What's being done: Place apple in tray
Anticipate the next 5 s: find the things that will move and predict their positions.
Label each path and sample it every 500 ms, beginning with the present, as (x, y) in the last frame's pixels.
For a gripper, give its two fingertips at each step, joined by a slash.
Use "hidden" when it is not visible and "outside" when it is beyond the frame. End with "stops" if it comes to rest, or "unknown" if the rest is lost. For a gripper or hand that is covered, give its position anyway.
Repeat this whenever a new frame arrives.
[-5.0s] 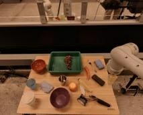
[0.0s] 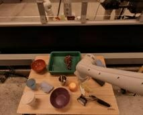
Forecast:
robot's right gripper: (83, 85)/(75, 72) (82, 85)/(73, 72) (81, 85)/(72, 73) (80, 86)/(71, 75) (79, 87)/(70, 76) (79, 87)/(69, 76) (78, 87)/(69, 76) (77, 87)/(68, 77) (77, 87)/(68, 77) (77, 88)/(67, 77) (75, 87)/(67, 77)

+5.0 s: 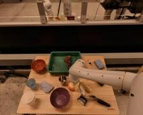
orange-red apple: (72, 86) (72, 85) (72, 84) (72, 84) (72, 83) (72, 82) (72, 81) (71, 80) (71, 79) (71, 78) (71, 77)
robot's right gripper: (75, 87)/(67, 77) (75, 87)/(67, 78) (73, 86)/(68, 79) (71, 81)/(70, 80) (73, 84)/(67, 78) (75, 86)/(65, 75) (73, 83)/(66, 75) (74, 83)/(66, 74) (75, 83)/(65, 73) stops

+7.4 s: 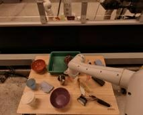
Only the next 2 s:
robot's right gripper: (74, 81)/(64, 71) (74, 81)/(65, 71) (74, 81)/(64, 71) (76, 80)/(66, 71) (77, 80)/(66, 71)

